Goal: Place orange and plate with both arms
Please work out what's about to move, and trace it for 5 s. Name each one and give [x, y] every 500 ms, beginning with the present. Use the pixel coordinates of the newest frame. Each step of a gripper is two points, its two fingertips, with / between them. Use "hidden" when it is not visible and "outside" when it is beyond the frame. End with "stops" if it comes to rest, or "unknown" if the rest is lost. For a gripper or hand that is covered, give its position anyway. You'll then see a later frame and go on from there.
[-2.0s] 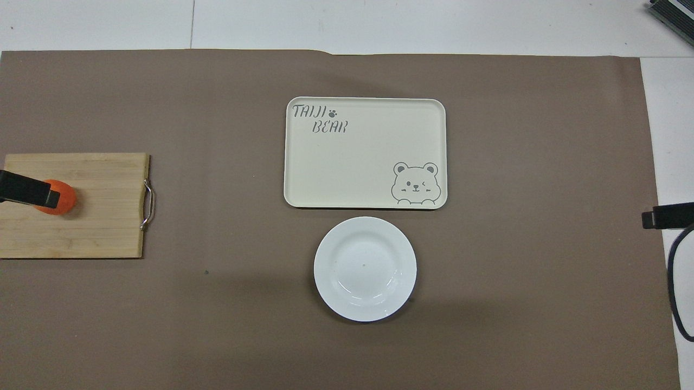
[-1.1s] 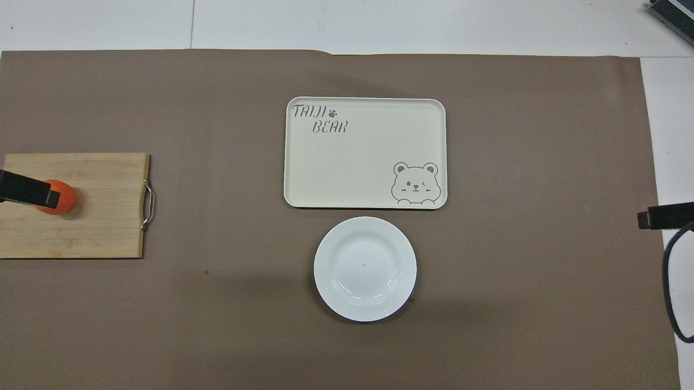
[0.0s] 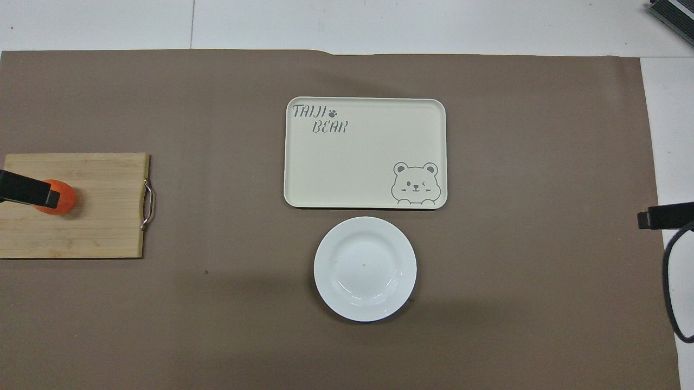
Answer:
robot's left gripper: [48, 199]/outside [48, 199]/outside [49, 199]/outside [53, 199]/outside [51, 192]/outside [38, 181]/outside [5, 143]/outside [17, 153]/outside [53, 178]/[13, 173] [66, 190]/[27, 185] [65, 193]/[35, 189]

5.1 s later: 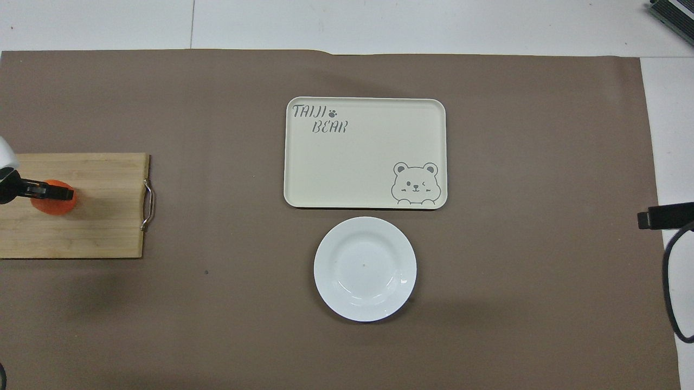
orange: [53, 197] [77, 187] [156, 189] [252, 213] [334, 250] hidden hidden [376, 266] [387, 260] stops
robot's left gripper: [65, 193]/[35, 189] [90, 186]/[61, 176] [192, 188]/[163, 178] [295, 219]/[262, 213] [375, 254]/[341, 249] [388, 265]/[358, 259] [378, 253]/[338, 248] [321, 204]/[274, 200] [171, 168]/[113, 155] [57, 193]/outside [29, 199]/outside
robot's right gripper: outside/[644, 221] outside/[644, 221] outside/[644, 221] outside/[644, 221] outside/[644, 221] outside/[645, 221] outside/[647, 221] outside/[637, 227] [618, 216]/[570, 218] [528, 217]/[491, 217] [477, 235]/[448, 236]

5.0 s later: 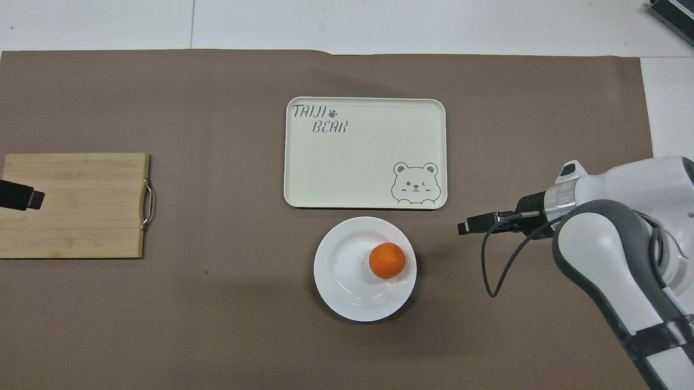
orange: [387, 260] [387, 260] [387, 260] [384, 256] [368, 245] [351, 250] [342, 246] [334, 239] [334, 233] [343, 206] [373, 151]
white round plate: [365, 269] [365, 269] [365, 269] [365, 269] [365, 268] [361, 268] [356, 265] [348, 260] [345, 254] [354, 228] [380, 173]
robot's left gripper: [29, 199]/outside [17, 221]/outside stops
robot's right gripper: [476, 236]/[447, 236] [444, 259]/[422, 256] [429, 269]/[408, 265] [421, 272]/[401, 269] [407, 271]/[404, 271] [404, 270]/[403, 270] [398, 266]/[397, 266] [391, 262]/[390, 262] [392, 249]/[391, 249] [408, 222]/[408, 222] [434, 170]/[433, 169]

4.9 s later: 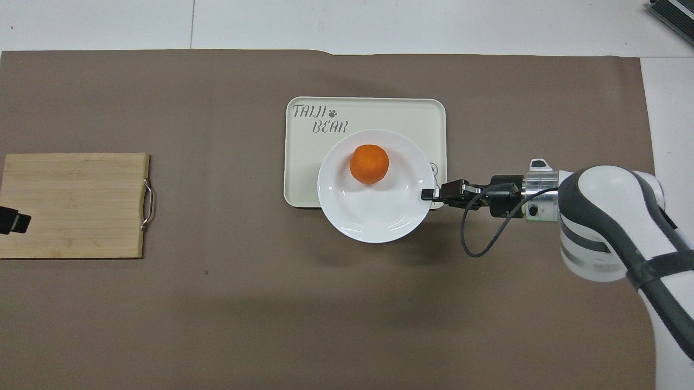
orange: [369, 164] [385, 112] [388, 97] [352, 108] [353, 117] [355, 130] [357, 135] stops
white round plate: [376, 185] [391, 136] [394, 122] [359, 130] [360, 138] [362, 151] stops
robot's right gripper: [428, 181]/[427, 180] [439, 139]/[439, 138] [415, 134]/[414, 133] [399, 145]/[399, 144] [404, 156]/[403, 155] [403, 165]/[402, 164] [409, 162]/[397, 155] [446, 154]/[419, 146] [494, 150]/[457, 145] [560, 163]/[516, 160] [632, 186]/[577, 182]

